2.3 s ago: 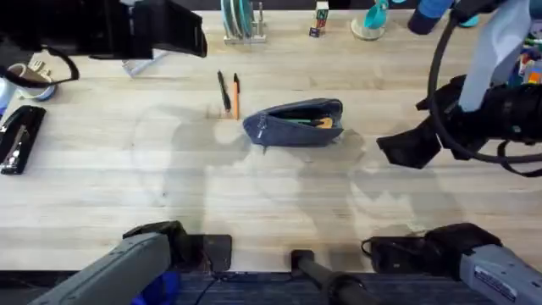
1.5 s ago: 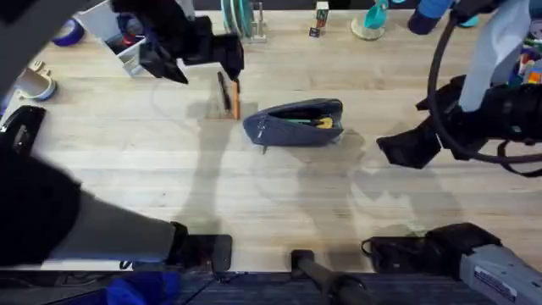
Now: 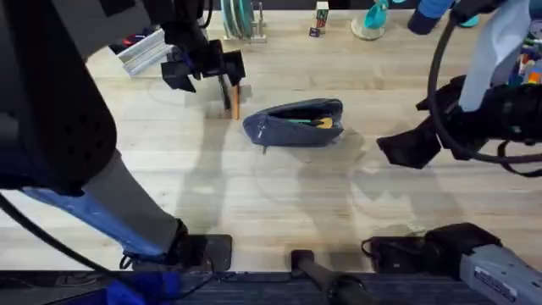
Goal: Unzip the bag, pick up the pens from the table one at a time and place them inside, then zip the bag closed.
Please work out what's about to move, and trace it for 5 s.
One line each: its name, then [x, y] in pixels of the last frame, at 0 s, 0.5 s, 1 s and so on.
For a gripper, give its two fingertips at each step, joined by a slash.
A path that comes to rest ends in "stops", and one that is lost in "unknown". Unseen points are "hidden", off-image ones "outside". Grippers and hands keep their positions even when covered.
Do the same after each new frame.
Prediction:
black pen: [224, 91] [224, 91] [224, 91] [224, 91] [219, 91] [212, 91] [210, 92] [226, 91] [269, 86] [310, 85] [340, 101]
left gripper: [195, 92]/[235, 87] [196, 97]/[236, 91] [197, 100]/[237, 94] [197, 101]/[235, 95] [202, 100]/[227, 96] [209, 97]/[216, 96] [208, 97]/[215, 96] [221, 97]/[227, 98] [259, 97]/[264, 100] [294, 99]/[299, 104] [317, 112]/[319, 117]

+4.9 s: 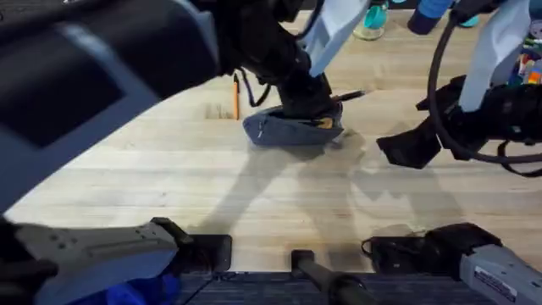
black pen: [339, 98] [344, 111] [318, 123] [307, 120] [304, 117] stops
left gripper: [316, 110]/[318, 115] [320, 118]/[322, 123] [306, 122]/[309, 134] [299, 107]/[307, 143] [302, 96]/[317, 126] [289, 73]/[306, 95] [257, 50]/[275, 66] [230, 64]/[265, 76] [215, 85]/[261, 91] [216, 91]/[258, 96] [218, 96]/[257, 101]

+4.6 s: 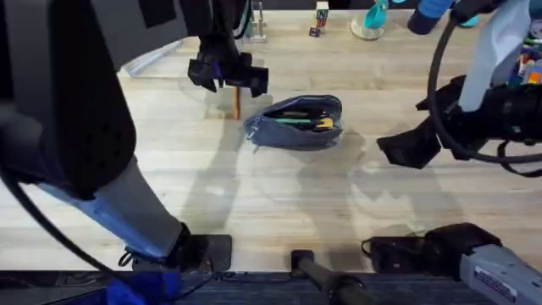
orange pen: [236, 97] [236, 97] [240, 96] [238, 91] [255, 82] [297, 90] [316, 97] [320, 106] [325, 108] [320, 106] [311, 107]
left gripper: [216, 92]/[257, 97] [218, 97]/[257, 102] [236, 98]/[243, 99] [236, 94]/[242, 95] [253, 84]/[259, 87] [291, 92]/[297, 96] [308, 99]/[312, 105] [310, 107]/[314, 112] [314, 109]/[317, 115] [310, 107]/[312, 114] [304, 108]/[306, 115]

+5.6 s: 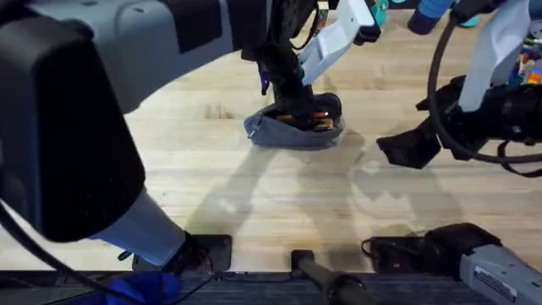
left gripper: [302, 116]/[303, 123] [296, 100]/[307, 137] [301, 92]/[312, 128] [299, 78]/[315, 114] [277, 71]/[296, 117] [250, 64]/[270, 124] [225, 85]/[249, 155] [216, 107]/[242, 171] [217, 123]/[240, 171] [225, 119]/[240, 165] [232, 117]/[240, 160]

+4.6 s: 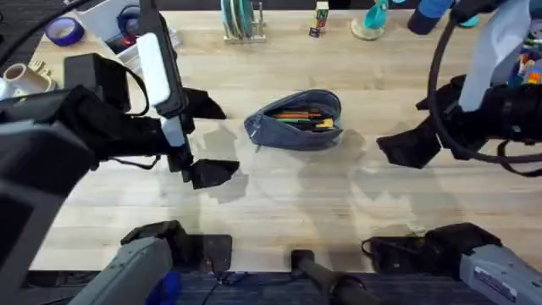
left gripper: [226, 118]/[240, 164] [233, 117]/[240, 159] [238, 117]/[244, 157] [240, 114]/[246, 154] [240, 109]/[248, 150] stops
right gripper: [377, 141]/[379, 138] [377, 141]/[379, 138] [373, 137]/[375, 133] [347, 127]/[349, 123] [316, 116]/[318, 113] [284, 119]/[286, 116] [252, 121]/[255, 120] [226, 120]/[267, 125] [226, 122]/[272, 129] [232, 125]/[276, 131] [227, 127]/[272, 137]

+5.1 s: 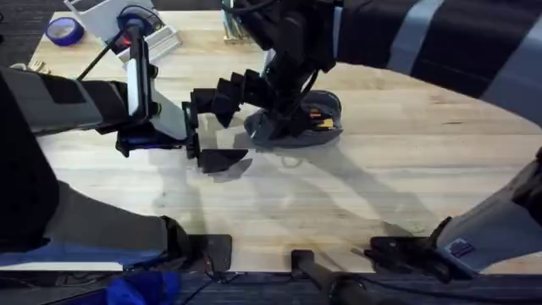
left gripper: [240, 109]/[248, 150] [240, 109]/[248, 150] [240, 109]/[248, 150] [240, 109]/[248, 150] [240, 109]/[248, 150] [240, 109]/[248, 150] [240, 109]/[248, 150] [240, 109]/[248, 150] [244, 110]/[250, 151] [248, 112]/[253, 153] [252, 113]/[257, 154]
right gripper: [226, 128]/[271, 138] [228, 127]/[272, 139] [229, 125]/[272, 139] [229, 125]/[270, 138] [232, 126]/[265, 137] [248, 130]/[253, 131] [252, 129]/[256, 130] [252, 124]/[256, 125] [254, 120]/[257, 121] [255, 117]/[259, 118] [257, 114]/[260, 115]

